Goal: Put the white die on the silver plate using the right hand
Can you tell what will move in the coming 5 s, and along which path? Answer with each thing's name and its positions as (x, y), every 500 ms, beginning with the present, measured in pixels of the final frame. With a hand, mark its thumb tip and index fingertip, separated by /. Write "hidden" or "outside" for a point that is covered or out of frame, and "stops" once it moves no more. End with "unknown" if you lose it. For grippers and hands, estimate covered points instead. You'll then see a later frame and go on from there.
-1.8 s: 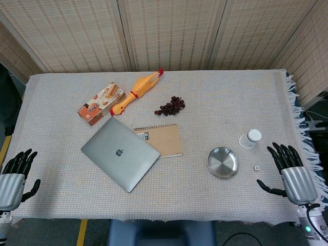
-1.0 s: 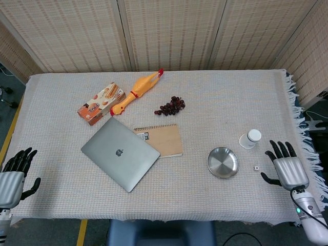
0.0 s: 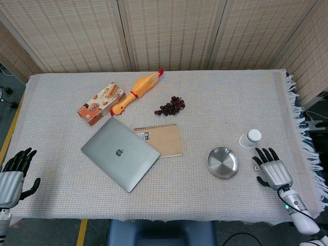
white die: (256, 168) (256, 168) (256, 168) (257, 168) (251, 166) (237, 163) (221, 163) (219, 166) stops
right robot hand: (258, 177)/(253, 158) (259, 174)/(256, 159) (257, 171)/(254, 162) (258, 171)/(255, 164) (253, 169)/(250, 162) (239, 166)/(236, 158) (226, 164)/(220, 152) (238, 159)/(229, 137) (257, 147)/(251, 122) (256, 147)/(251, 128) (254, 146)/(250, 131)

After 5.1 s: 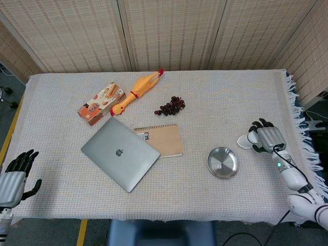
white die: (219, 166) hidden hidden hidden hidden hidden hidden hidden hidden (224, 162) (224, 162)
white paper cup: (249, 140) (233, 155) (221, 164) (224, 165) (224, 163) (226, 163) (225, 160) (227, 163) (226, 160) (235, 146) (239, 138)
right robot hand: (253, 146)/(250, 131) (239, 161)/(233, 146) (228, 170)/(220, 155) (231, 169)/(223, 155) (231, 168)/(223, 152) (233, 168)/(224, 153) (232, 165)/(224, 150) (234, 167)/(225, 152) (232, 165)/(223, 151) (241, 152)/(234, 137) (244, 143)/(238, 128)

